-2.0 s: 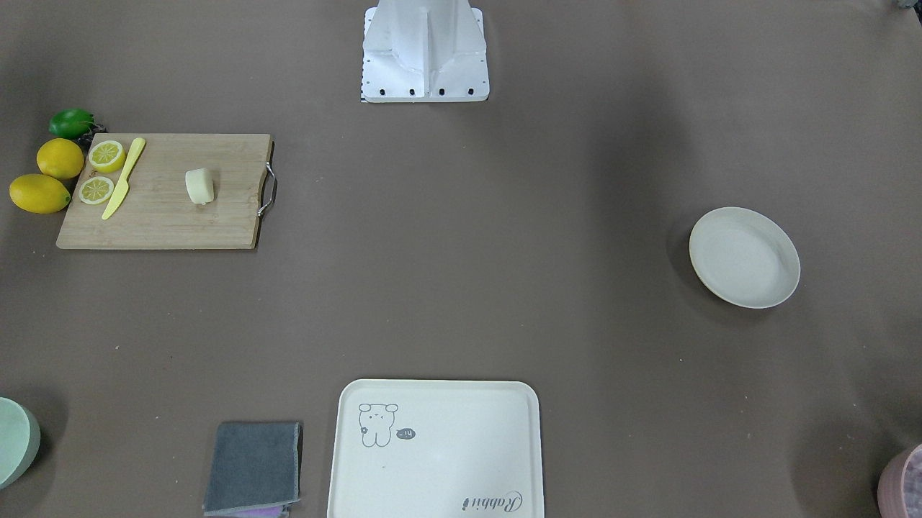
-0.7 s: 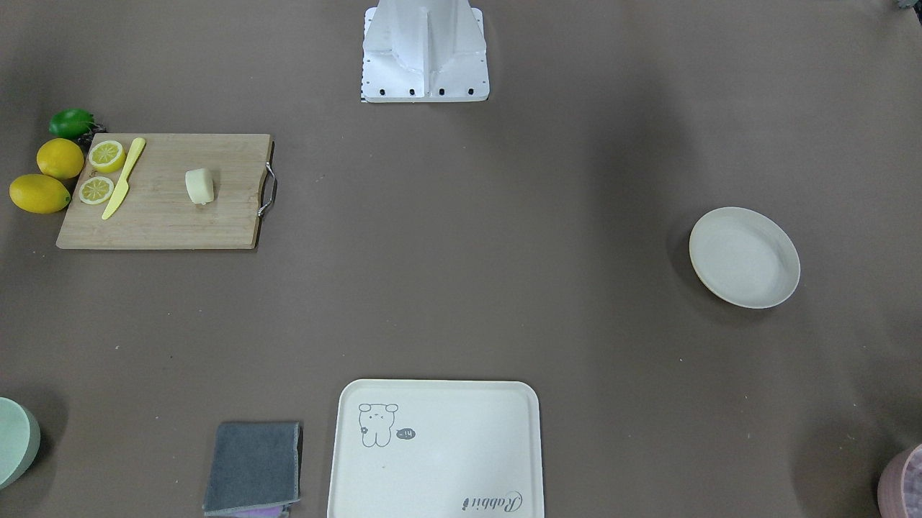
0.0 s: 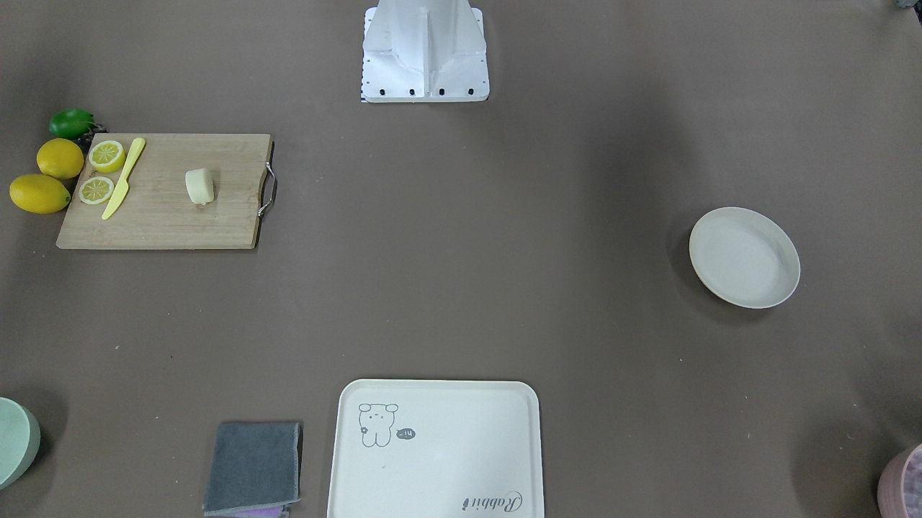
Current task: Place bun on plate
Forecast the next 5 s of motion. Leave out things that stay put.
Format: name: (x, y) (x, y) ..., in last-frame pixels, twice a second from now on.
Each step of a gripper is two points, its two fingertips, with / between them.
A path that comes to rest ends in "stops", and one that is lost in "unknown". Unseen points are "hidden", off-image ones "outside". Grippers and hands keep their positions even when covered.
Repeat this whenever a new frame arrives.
round white plate: (745, 258) (745, 258) (745, 258) (745, 258) (745, 258) (745, 258) (745, 258) (731, 261) (715, 265) (656, 265) (565, 262)
robot's left gripper: outside outside outside outside (886, 243)/(838, 233) (832, 261)/(791, 252) (815, 264)/(784, 257) (793, 261)/(777, 256) (775, 260)/(773, 260) (705, 271)/(704, 271) (573, 270)/(571, 270)

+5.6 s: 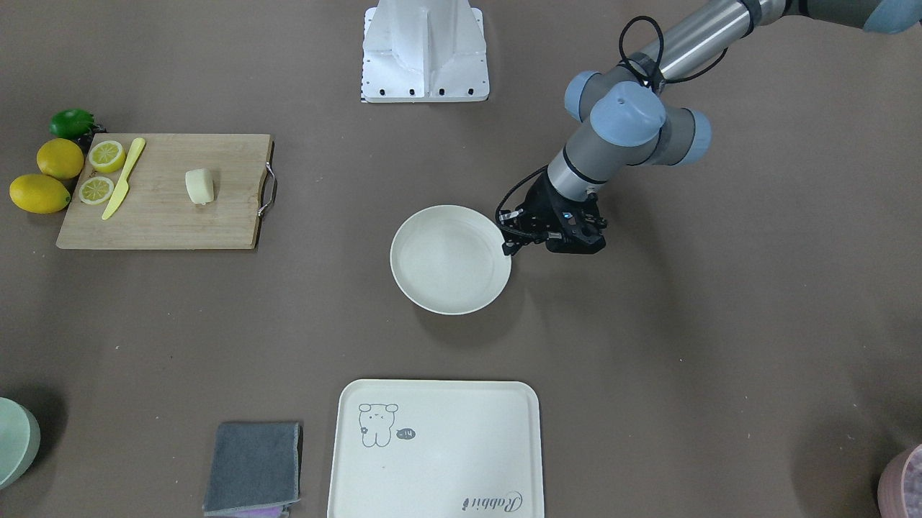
round white plate: (451, 259) (439, 253) (431, 249) stops
small white bun: (200, 186) (200, 186) (200, 186) (200, 186) (200, 186) (200, 186) (200, 186) (200, 186) (223, 191) (252, 196) (320, 208)
robot's left gripper: (493, 242)/(491, 242) (496, 235)/(471, 232) (561, 246)/(515, 244) (700, 253)/(646, 248) (854, 251)/(787, 244) (889, 247)/(821, 239) stops
robot's right gripper: outside outside (63, 205)/(4, 208) (174, 186)/(119, 190) (222, 170)/(171, 177) (227, 181)/(177, 186) (223, 183)/(181, 189) (222, 186)/(194, 190) (237, 195)/(215, 198) (284, 198)/(267, 200) (401, 219)/(384, 220)

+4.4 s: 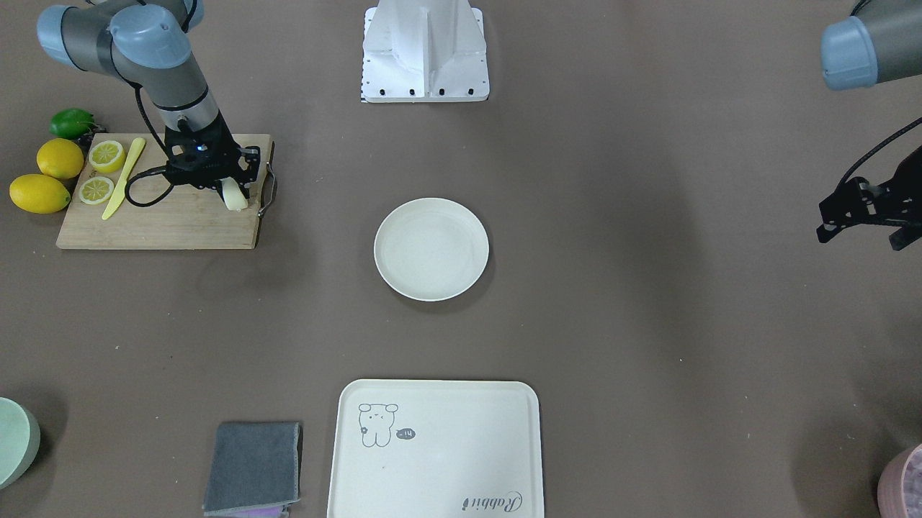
small white bun: (233, 193) (301, 205) (368, 217) (436, 229) stops
robot's left gripper: (890, 245)/(822, 237) (892, 245)/(825, 237) (895, 242)/(828, 236) (899, 241)/(832, 235) outside outside outside outside outside stops
robot's right gripper: (264, 197)/(246, 200) (368, 210)/(351, 211) (448, 230)/(430, 229) (463, 227)/(423, 226) (427, 250)/(373, 252) (307, 254)/(245, 260) (112, 222)/(41, 225) outside outside stops

